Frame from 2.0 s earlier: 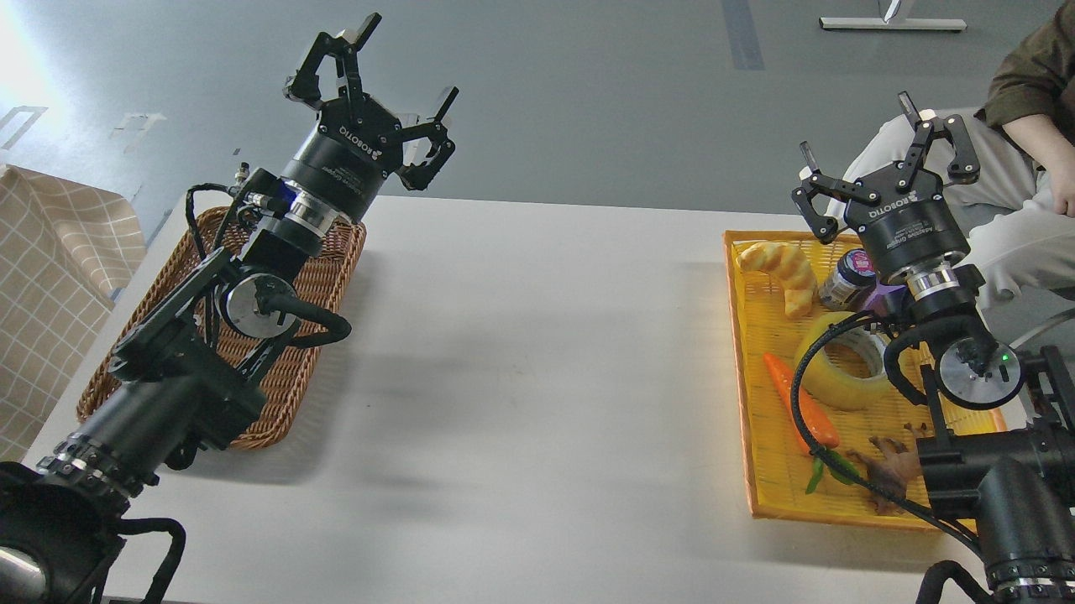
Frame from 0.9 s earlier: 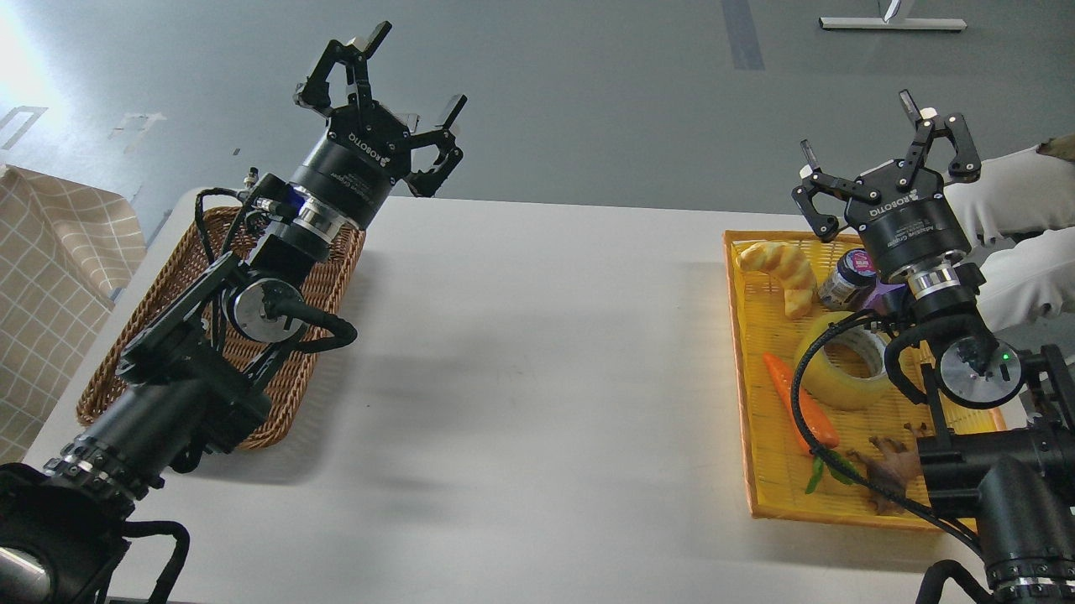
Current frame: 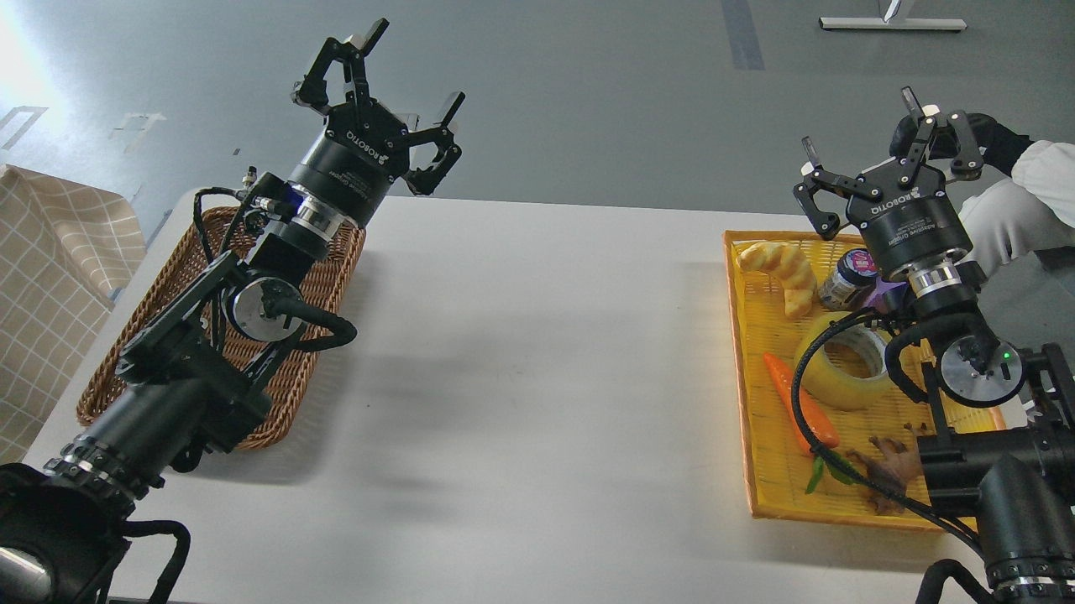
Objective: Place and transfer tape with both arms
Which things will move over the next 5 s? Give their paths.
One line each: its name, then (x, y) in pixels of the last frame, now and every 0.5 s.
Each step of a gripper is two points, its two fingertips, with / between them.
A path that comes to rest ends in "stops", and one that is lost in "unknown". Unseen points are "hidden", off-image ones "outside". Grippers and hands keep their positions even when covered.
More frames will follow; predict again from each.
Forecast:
robot's right gripper: (908, 90)/(815, 135) (907, 91)/(814, 135) (907, 90)/(814, 134) (899, 84)/(808, 133) (936, 57)/(850, 125) (987, 35)/(924, 119) (920, 85)/(911, 157) (885, 162)/(926, 205) (881, 234)/(939, 254) (887, 300)/(950, 310) (866, 334)/(931, 336)

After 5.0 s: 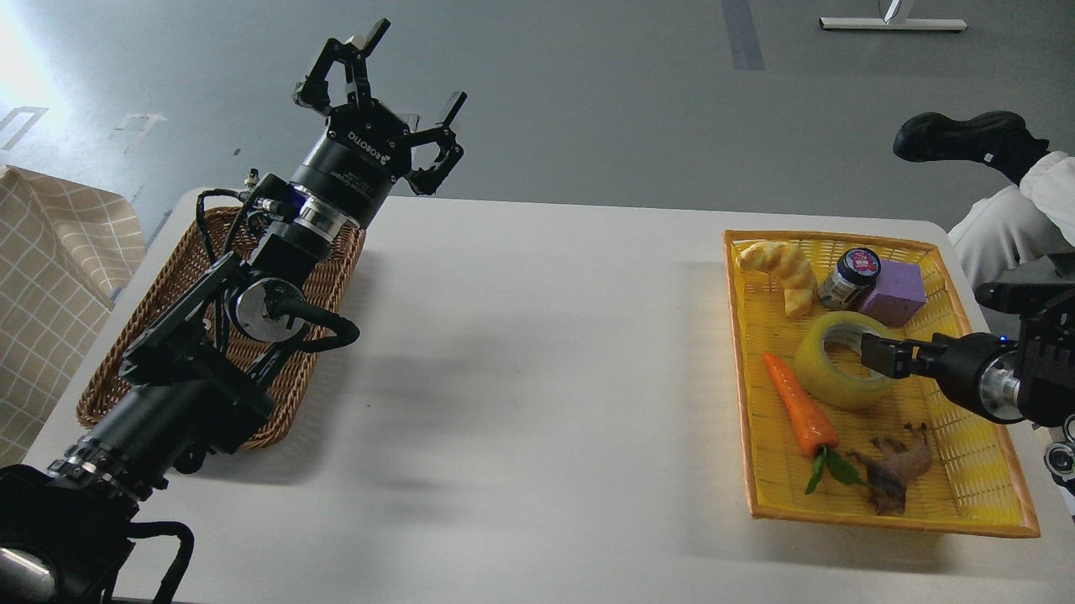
yellow tape roll: (848, 359) (848, 359) (844, 354) (827, 301) (794, 237) (664, 247) (589, 302) (557, 328) stops
robot's right gripper: (865, 336)/(930, 337) (856, 358)/(903, 359) (877, 352)/(877, 352) (862, 297)/(862, 297) (833, 218)/(833, 218) (692, 235)/(692, 235) (609, 293)/(609, 293) (585, 313)/(585, 313) stops

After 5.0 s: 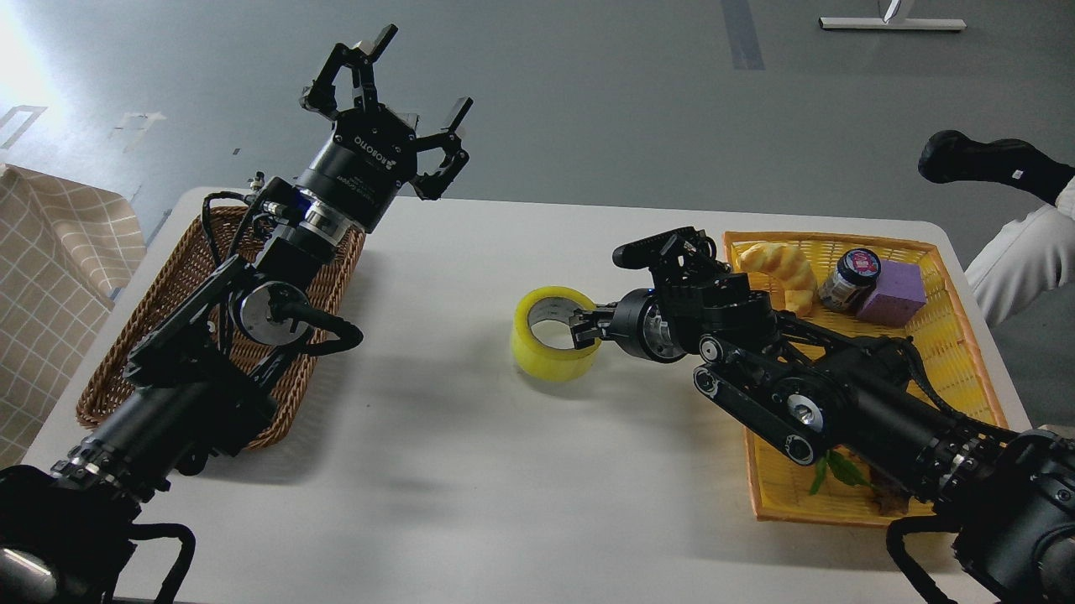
robot's left gripper: (390, 31)/(460, 96) (390, 31)/(460, 96) (388, 31)/(458, 96) (388, 30)/(458, 95) (386, 26)/(456, 92) (389, 24)/(459, 90) (390, 22)/(459, 89) (388, 9)/(459, 78) outside/(455, 67) (488, 49)/(485, 109) (527, 147)/(484, 158)
robot's right gripper: (581, 318)/(582, 318) (567, 328)/(599, 319) (553, 322)/(610, 306) (534, 244)/(595, 236) (643, 127)/(682, 163) outside/(821, 45) outside/(967, 23) (1068, 3)/(939, 51) (1060, 20)/(932, 49) (1034, 60)/(914, 85) (1029, 132)/(918, 151)

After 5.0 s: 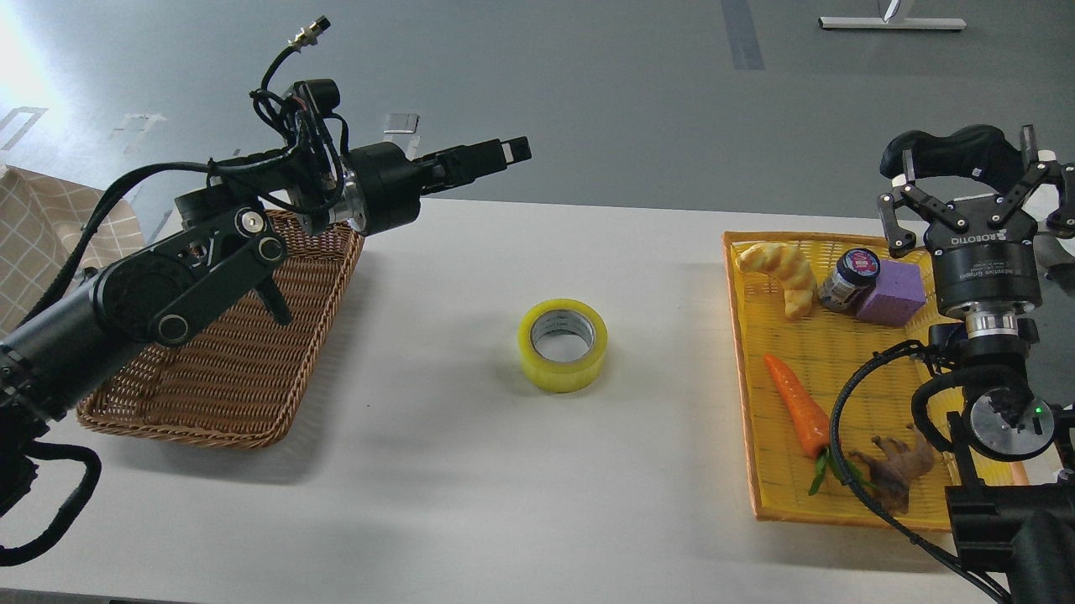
yellow tape roll: (563, 346) (563, 346) (563, 346) (563, 346) (563, 346) (563, 346) (563, 346) (563, 346) (557, 307) (491, 222) (349, 200)
robot's left gripper: (526, 145)/(483, 158) (545, 212)/(495, 182) (559, 282)/(512, 241) (571, 301)/(524, 262) (571, 309)/(526, 274) (561, 318)/(522, 288) (563, 327)/(526, 299) (535, 323)/(530, 319) (553, 296)/(553, 296) (470, 187)/(470, 187) (325, 175)/(325, 175)
robot's right gripper: (1028, 131)/(918, 150) (1038, 156)/(929, 172) (1044, 158)/(934, 173) (1044, 161)/(934, 176) (1044, 162)/(934, 177) (1042, 166)/(934, 180) (1039, 173)/(932, 187) stops

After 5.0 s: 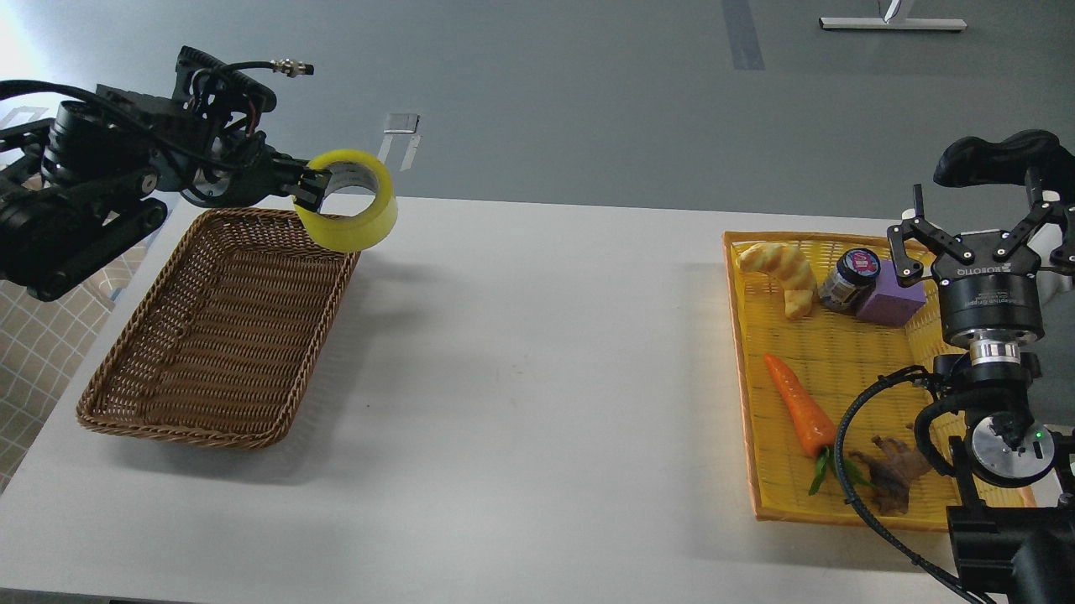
yellow tape roll: (346, 200) (280, 232) (248, 266) (235, 292) (231, 305) (230, 305) (236, 311) stops
robot's left gripper: (323, 175)/(323, 175) (245, 213)/(245, 213) (213, 257)/(213, 257) (207, 275)/(207, 275) (202, 290)/(202, 290) (208, 291)/(190, 287) (232, 292)/(179, 282) (265, 110)/(207, 115) outside outside outside/(415, 60)
robot's right gripper: (1034, 171)/(927, 185) (1033, 168)/(926, 181) (1030, 168)/(924, 181) (1029, 171)/(923, 184) (1030, 173)/(924, 186) (1028, 177)/(923, 190) (1029, 177)/(924, 190) (1028, 175)/(923, 188) (1032, 130)/(923, 151) (1012, 87)/(902, 120) (1027, 57)/(912, 93)

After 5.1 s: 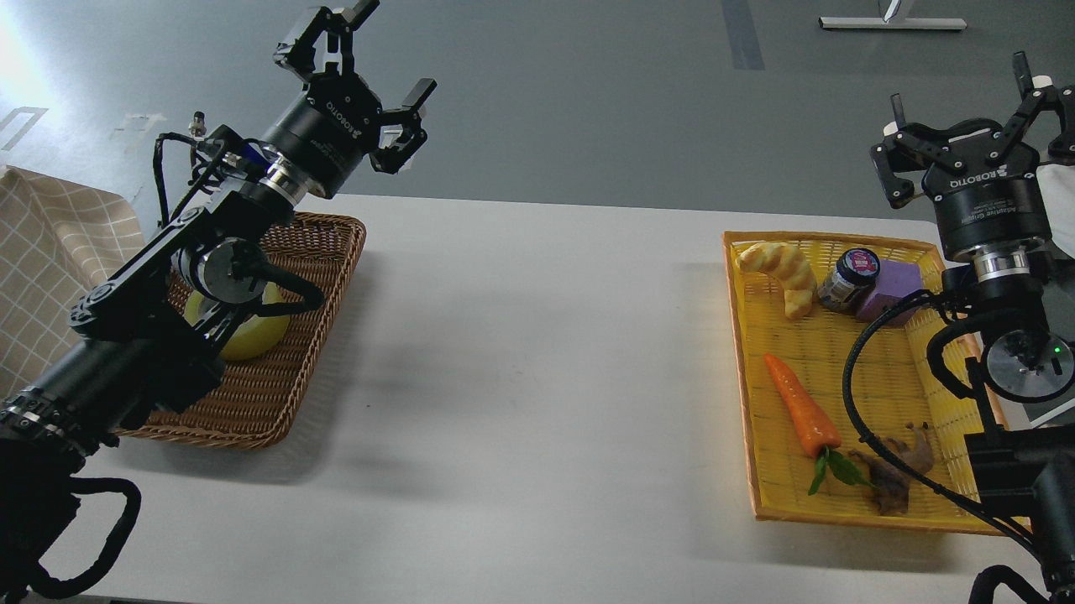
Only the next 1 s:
robot's left gripper: (369, 1)/(424, 76) (372, 0)/(432, 75) (338, 19)/(406, 88)
robot's right gripper: (1021, 56)/(907, 93) (968, 55)/(860, 93) (870, 51)/(781, 106)

